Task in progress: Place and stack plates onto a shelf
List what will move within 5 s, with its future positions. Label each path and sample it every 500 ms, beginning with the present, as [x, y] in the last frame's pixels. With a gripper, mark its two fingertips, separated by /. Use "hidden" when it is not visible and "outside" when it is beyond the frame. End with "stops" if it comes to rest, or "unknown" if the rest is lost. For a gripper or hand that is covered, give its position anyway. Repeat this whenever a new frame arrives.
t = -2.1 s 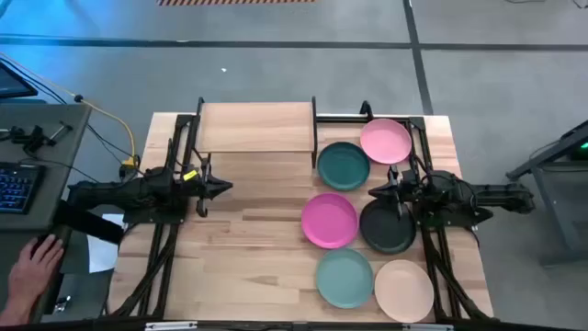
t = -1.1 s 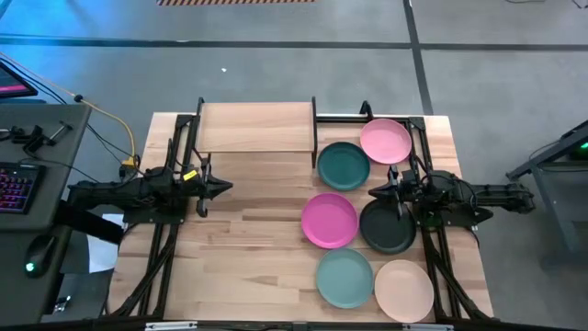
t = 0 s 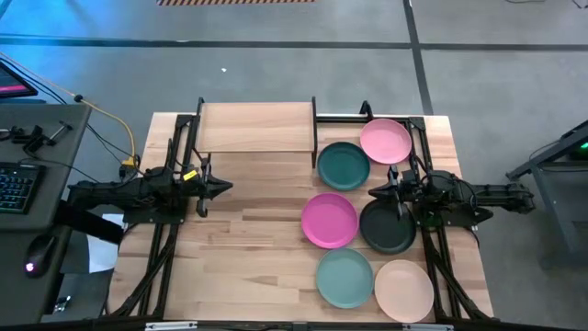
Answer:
light pink plate: [386, 141] [386, 141] [386, 141] [386, 141] [386, 141] [386, 141] [386, 141] [386, 141] [385, 141] [383, 141] [385, 121]
robot's right gripper: [368, 193]/[368, 193] [368, 193]/[368, 193] [368, 193]/[368, 193] [368, 188]/[368, 188] [384, 156]/[384, 156] [362, 153]/[364, 152] [383, 164]/[395, 169] [389, 158]/[395, 169] [396, 159]/[399, 164] [400, 160]/[400, 160] [406, 137]/[406, 137]

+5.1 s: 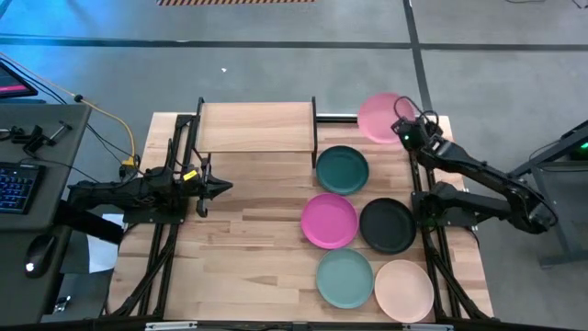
light pink plate: [386, 118] [337, 92] [290, 109] [282, 121] stops
robot's right gripper: [406, 132]/[406, 132] [369, 90]/[369, 90] [309, 105]/[309, 105] [306, 116]/[306, 116] [310, 116]/[311, 115] [311, 108]/[319, 105] [350, 143]/[358, 137] [361, 149]/[365, 143] [356, 154]/[360, 146] [352, 163]/[355, 154] [352, 167]/[354, 160]

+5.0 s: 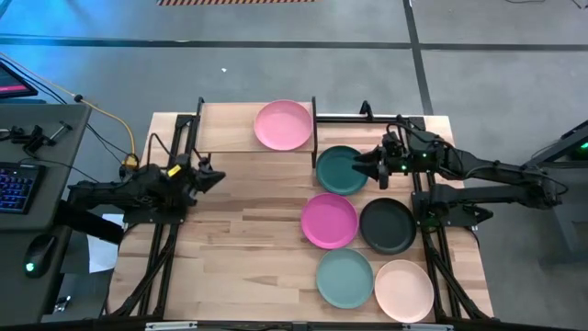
light teal plate: [345, 278] [345, 278] [345, 278] [345, 278] [345, 278] [345, 278] [345, 278] [345, 278] [345, 278] [345, 277] [356, 281]
robot's left gripper: [226, 175]/[226, 175] [220, 171]/[220, 171] [232, 163]/[232, 163] [238, 159]/[238, 159] [244, 155]/[245, 162] [235, 149]/[234, 157] [230, 145]/[230, 153] stops
robot's right gripper: [352, 167]/[354, 160] [352, 157]/[352, 151] [353, 162]/[352, 153] [355, 170]/[352, 161] [355, 170]/[352, 161] [346, 179]/[343, 171] [344, 183]/[343, 177] [352, 245]/[355, 237] [365, 274]/[373, 266] [365, 267]/[370, 262] [370, 259]/[370, 259]

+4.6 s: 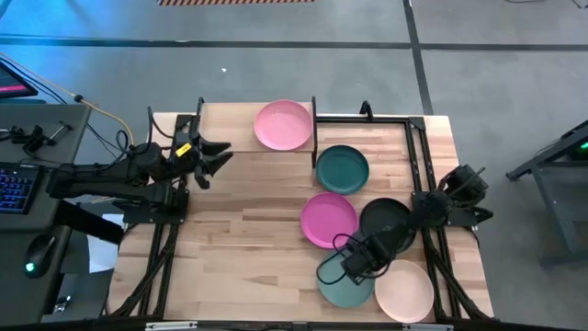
light teal plate: [345, 277] [358, 282] [311, 241] [275, 197] [239, 153] [226, 132] stops
robot's left gripper: [231, 145]/[233, 153] [231, 146]/[233, 154] [219, 132]/[218, 141] [201, 116]/[201, 127] [202, 116]/[202, 127] [202, 116]/[202, 127] [204, 118]/[204, 129] [209, 121]/[209, 132] [230, 160]/[231, 170] [242, 175]/[242, 183] [236, 166]/[237, 168]
robot's right gripper: [367, 264]/[368, 262] [370, 257]/[370, 257] [331, 218]/[331, 218] [274, 155]/[274, 155] [250, 132]/[250, 132] [252, 126]/[252, 126] [250, 124]/[256, 124] [262, 116]/[271, 112] [304, 145]/[310, 134] [324, 166]/[331, 159] [337, 168]/[344, 162]

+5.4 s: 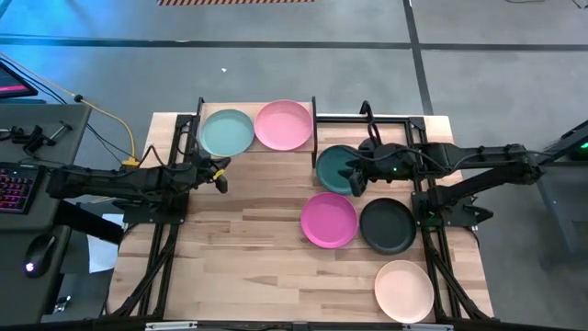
robot's left gripper: [230, 159]/[230, 159] [228, 155]/[228, 155] [227, 152]/[227, 152] [240, 155]/[240, 155] [236, 152]/[236, 152] [238, 155]/[238, 155] [239, 155]/[239, 155] [240, 155]/[240, 160] [242, 151]/[243, 164] [241, 149]/[242, 160] [240, 146]/[242, 157]
robot's right gripper: [340, 172]/[346, 165] [340, 172]/[346, 165] [340, 172]/[346, 165] [340, 174]/[345, 165] [341, 178]/[347, 168] [346, 175]/[351, 165] [346, 175]/[351, 166] [346, 175]/[351, 166] [346, 177]/[350, 167] [348, 199]/[350, 190] [348, 195]/[348, 185]

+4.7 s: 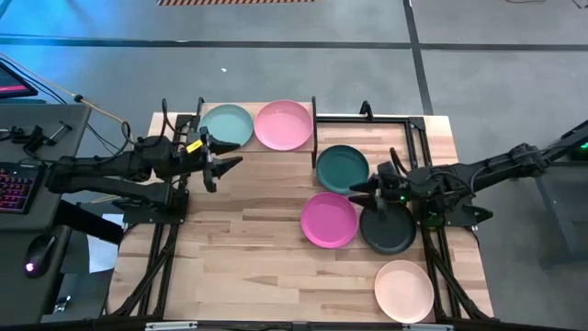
peach plate: [404, 291] [404, 291] [404, 291] [404, 291] [404, 291] [404, 291] [390, 292] [358, 273] [299, 206] [252, 138] [230, 117]
robot's left gripper: [240, 146]/[242, 157] [240, 146]/[242, 157] [240, 147]/[242, 158] [240, 147]/[242, 158] [240, 147]/[242, 158] [240, 147]/[242, 158] [240, 146]/[242, 158] [235, 140]/[237, 152] [218, 126]/[220, 139] stops
robot's right gripper: [349, 198]/[350, 189] [347, 213]/[347, 204] [397, 266]/[400, 255] [410, 267]/[416, 258] [408, 267]/[414, 258] [409, 268]/[413, 262] [407, 267]/[407, 267] [384, 262]/[384, 262] [320, 194]/[320, 194] [278, 128]/[278, 128] [248, 124]/[248, 124]

